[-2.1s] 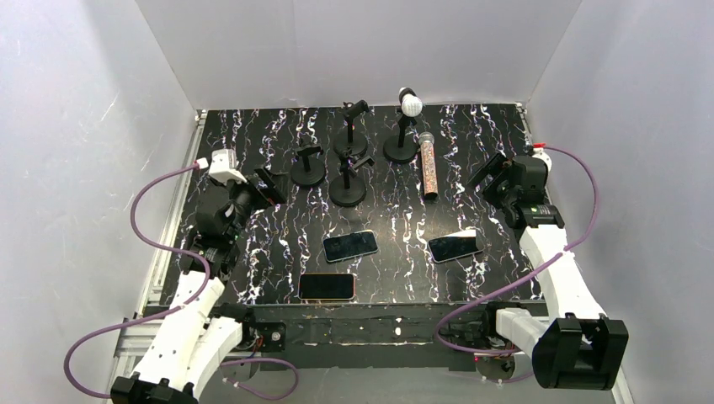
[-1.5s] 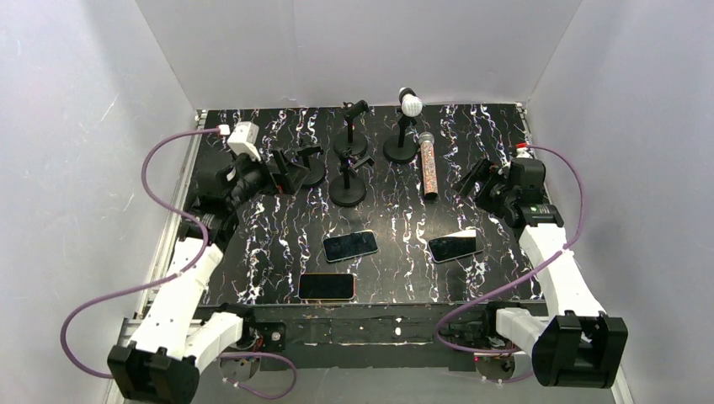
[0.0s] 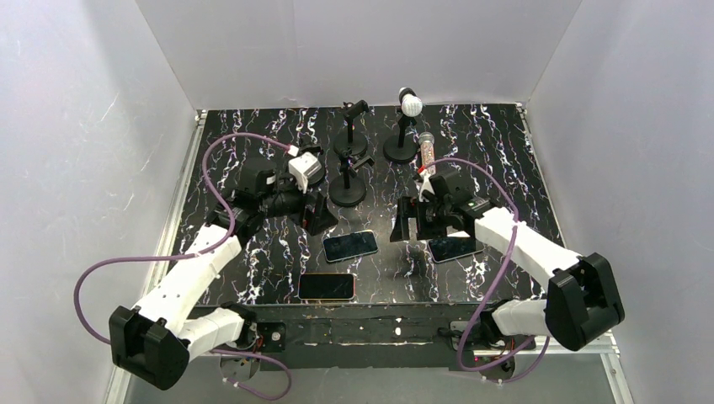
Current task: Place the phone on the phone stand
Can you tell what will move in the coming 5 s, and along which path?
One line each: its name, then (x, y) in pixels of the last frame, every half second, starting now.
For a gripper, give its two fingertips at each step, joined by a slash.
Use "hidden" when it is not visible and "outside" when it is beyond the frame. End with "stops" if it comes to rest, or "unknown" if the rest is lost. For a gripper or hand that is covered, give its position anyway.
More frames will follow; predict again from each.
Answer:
black phone with pinkish rim: (327, 287) (327, 287) (327, 287) (327, 287) (327, 287) (327, 287) (327, 287) (327, 287) (328, 287) (353, 284) (367, 282)
robot's left gripper: (317, 201)/(337, 220) (310, 199)/(332, 221) (324, 221)/(345, 245) (332, 248)/(352, 271) (319, 212)/(344, 236) (299, 159)/(332, 184) (303, 158)/(333, 186) (302, 160)/(332, 189) (300, 163)/(330, 191) stops
robot's right gripper: (391, 238)/(417, 238) (373, 261)/(398, 258) (372, 256)/(398, 254) (381, 249)/(408, 248) (378, 256)/(404, 251) (334, 266)/(357, 253) (289, 281)/(307, 260) (297, 287)/(313, 263) (301, 288)/(314, 265) (327, 287)/(339, 263) (341, 283)/(356, 259)

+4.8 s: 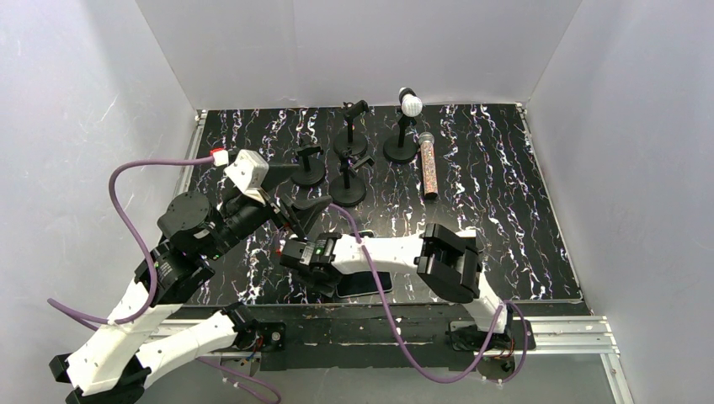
black phone with pinkish rim: (364, 283) (372, 280) (373, 280) (373, 280) (373, 280) (373, 280) (373, 280) (373, 280) (373, 280) (371, 259) (362, 236)
robot's left gripper: (301, 166)/(331, 193) (302, 166)/(333, 192) (311, 170)/(341, 195) (347, 199)/(371, 222) (365, 229)/(384, 250) (375, 259)/(391, 285) (374, 265)/(387, 293) (371, 264)/(383, 291) (375, 267)/(384, 288) (372, 259)/(383, 280) (364, 228)/(380, 246)
robot's right gripper: (334, 286)/(348, 261) (343, 283)/(359, 259) (353, 249)/(376, 236) (398, 225)/(421, 227) (414, 218)/(433, 226) (415, 219)/(435, 228) stops

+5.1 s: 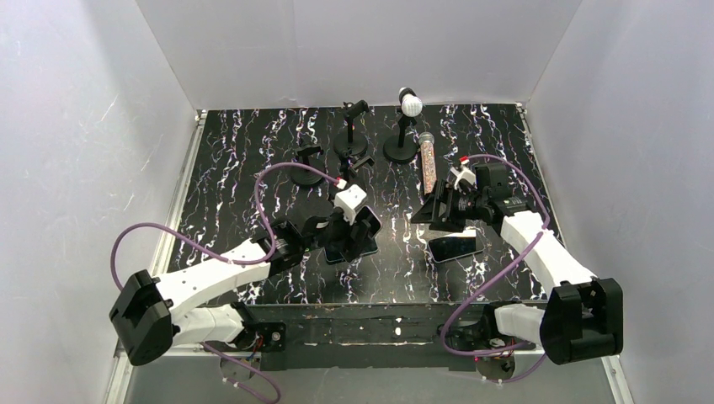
black phone with pinkish rim: (359, 233) (359, 235) (358, 237) (357, 237) (364, 240) (365, 241) (362, 237) (360, 227) (360, 219) stops
robot's left gripper: (354, 222)/(371, 239) (353, 225)/(370, 240) (354, 224)/(370, 240) (353, 225)/(370, 240) (346, 211)/(369, 227) (355, 212)/(366, 225) (368, 234)/(368, 239) (369, 229)/(369, 230) (368, 218)/(368, 219) stops
robot's right gripper: (411, 219)/(428, 227) (381, 222)/(396, 223) (367, 230)/(377, 231) (370, 223)/(371, 223) (377, 227)/(378, 227) (379, 228)/(380, 228) (375, 218)/(375, 217) (374, 204)/(386, 195) (379, 199)/(387, 193) (371, 197)/(373, 195) (368, 196)/(368, 195)

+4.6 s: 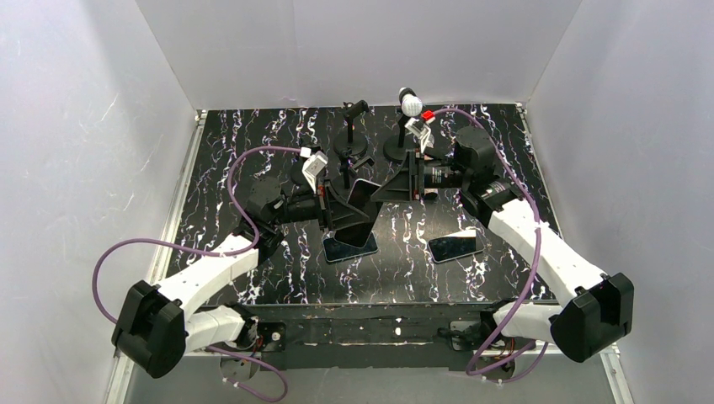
black phone with pinkish rim: (359, 213) (362, 215) (365, 216) (408, 218) (439, 219) stops
dark teal-edged phone: (350, 246) (350, 246) (350, 246) (350, 246) (350, 246) (350, 246) (350, 246) (349, 247) (341, 249) (334, 250) (329, 251)
robot's left gripper: (369, 214)/(369, 215) (370, 215)/(370, 215) (357, 204)/(366, 220) (357, 230)/(375, 246) (384, 242)/(398, 259) (387, 242)/(400, 262) (389, 243)/(398, 259) (382, 242)/(390, 254) (361, 246)/(370, 257) (343, 249)/(352, 256) (360, 245)/(364, 247)
robot's right gripper: (371, 197)/(373, 195) (368, 196)/(368, 195) (376, 198)/(376, 198) (425, 203)/(426, 204) (454, 210)/(455, 211) stops

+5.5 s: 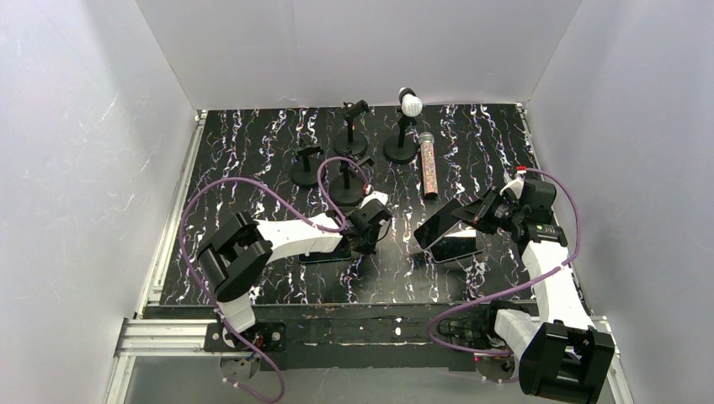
black phone with pinkish rim: (440, 224) (440, 224) (440, 224) (439, 223) (439, 220) (436, 215) (430, 216) (428, 217) stops
dark teal-edged phone: (326, 252) (323, 252) (315, 252) (295, 253) (285, 253) stops
robot's left gripper: (367, 245)/(367, 245) (359, 244)/(359, 244) (342, 245)/(342, 245) (310, 251)/(310, 251) (305, 241)/(306, 241) (314, 191)/(344, 189) (304, 165)/(330, 160) (298, 168)/(322, 164) (336, 181)/(355, 177) (346, 175)/(361, 172) (353, 173)/(359, 171)
robot's right gripper: (454, 212)/(455, 214) (454, 213)/(455, 214) (454, 213)/(455, 214) (454, 212)/(455, 213) (453, 212)/(454, 213) (453, 207)/(455, 208) (448, 204)/(450, 205) stops

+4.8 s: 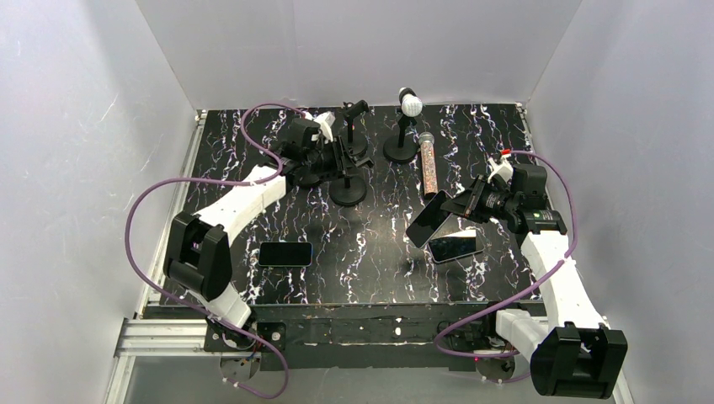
black phone with pinkish rim: (428, 219) (420, 221) (411, 223) (388, 229) (377, 236) (374, 240) (374, 242) stops
black round-base phone stand: (348, 183) (355, 202) (362, 222) (362, 230) (361, 231) (361, 231) (361, 231) (363, 229) (365, 228) (366, 227) (355, 230)
robot's left gripper: (353, 173)/(359, 172) (354, 188)/(360, 188) (360, 211)/(364, 212) (358, 221)/(362, 221) (359, 223)/(363, 223) (358, 225)/(363, 225) (358, 226)/(363, 225) (359, 222)/(363, 221) (360, 221)/(363, 219) (360, 223)/(363, 221) (354, 222)/(365, 220)
robot's right gripper: (443, 206)/(445, 206) (444, 205)/(445, 206) (430, 208)/(431, 209) (395, 213)/(397, 214) (386, 221)/(387, 221) (384, 223)/(385, 224) (384, 225)/(385, 226) stops

